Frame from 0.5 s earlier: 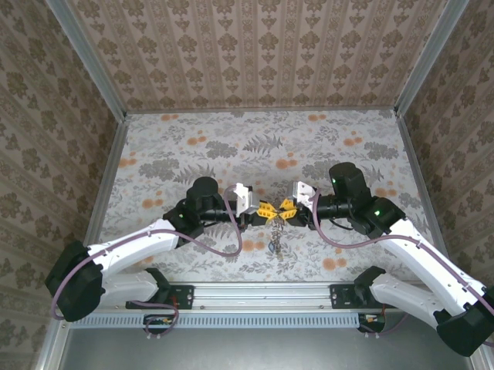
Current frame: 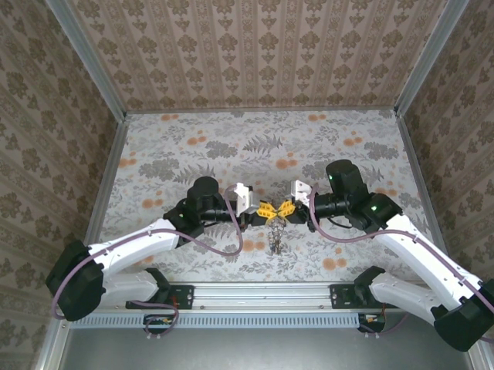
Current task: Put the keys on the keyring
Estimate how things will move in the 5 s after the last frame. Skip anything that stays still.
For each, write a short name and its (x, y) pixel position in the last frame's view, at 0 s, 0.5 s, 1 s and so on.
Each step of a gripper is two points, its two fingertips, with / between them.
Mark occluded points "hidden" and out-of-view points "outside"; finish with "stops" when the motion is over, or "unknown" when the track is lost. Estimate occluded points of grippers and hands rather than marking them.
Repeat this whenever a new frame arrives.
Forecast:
large metal keyring with tagged keys: (276, 229) (275, 228) (273, 228) (272, 228) (271, 231) (272, 233) (274, 234) (266, 233) (266, 230) (266, 231) (269, 225)
robot's left gripper: (276, 214)/(276, 215) (273, 215)/(273, 219) (273, 216)/(273, 216) (272, 216)/(272, 216) (270, 214)/(270, 214) (271, 219)/(271, 219) (271, 220)/(271, 221) (269, 218)/(269, 218) (267, 218)/(267, 218) (265, 220)/(265, 220) (267, 214)/(267, 214)
robot's right gripper: (278, 214)/(278, 213) (278, 216)/(278, 216) (277, 216)/(277, 215) (285, 212)/(286, 207) (280, 222)/(281, 213) (278, 228)/(279, 216) (272, 231)/(273, 217) (273, 228)/(273, 227) (276, 222)/(277, 221) (285, 218)/(285, 217) (287, 201)/(287, 201)

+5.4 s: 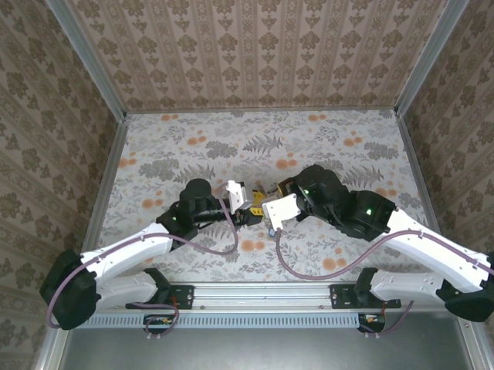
large metal keyring with tagged keys: (269, 207) (253, 200) (260, 190) (246, 198) (234, 205) (252, 190) (261, 181) (266, 178) stops
robot's left gripper: (267, 201)/(269, 211) (233, 193)/(246, 215) (166, 192)/(192, 189) (156, 195)/(172, 177) (158, 193)/(173, 175) (161, 197)/(176, 179) (160, 195)/(178, 180) (146, 190)/(171, 180) (162, 192)/(189, 199) (163, 181)/(189, 187) (154, 176)/(180, 178)
robot's right gripper: (280, 187)/(280, 186) (274, 168)/(273, 167) (274, 165)/(274, 165) (242, 197)/(242, 197) (253, 184)/(253, 184) (272, 171)/(272, 170) (292, 165)/(294, 161) (325, 149)/(341, 142) (324, 172)/(354, 169) (334, 160)/(363, 160) (335, 175)/(362, 176)

